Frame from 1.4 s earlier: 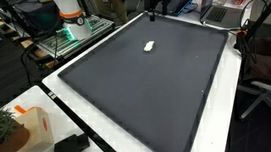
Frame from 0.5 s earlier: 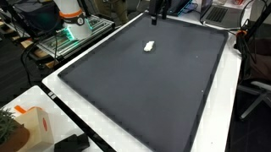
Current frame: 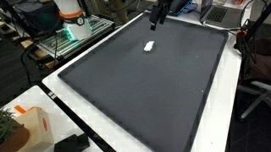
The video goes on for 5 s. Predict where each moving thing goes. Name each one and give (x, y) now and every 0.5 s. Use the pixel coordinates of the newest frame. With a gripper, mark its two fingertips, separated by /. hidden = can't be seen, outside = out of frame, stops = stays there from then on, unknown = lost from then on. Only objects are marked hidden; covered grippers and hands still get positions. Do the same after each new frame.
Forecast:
gripper: (153, 30)/(161, 24) (152, 31)/(160, 25) (154, 37)/(162, 29) (153, 40)/(161, 31) (153, 40)/(163, 32) (154, 43)/(165, 37) (152, 48)/(162, 41) (151, 48)/(161, 42) (145, 51)/(155, 44) (148, 50)/(159, 43) (146, 53)/(158, 46)

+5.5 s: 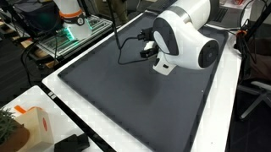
gripper: (142, 53)/(157, 48) (139, 49)/(154, 48) (133, 47)/(148, 49) (129, 43)/(144, 43) (130, 40)/(145, 43) (132, 39)/(146, 44) (136, 39)/(152, 43) (137, 43)/(153, 46) (138, 44)/(155, 45) (140, 42)/(157, 41) (150, 36)/(165, 32)

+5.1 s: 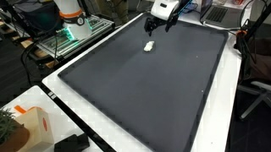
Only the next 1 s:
gripper: (150, 35)/(165, 32) (152, 33)/(166, 29) (158, 23)/(165, 20)

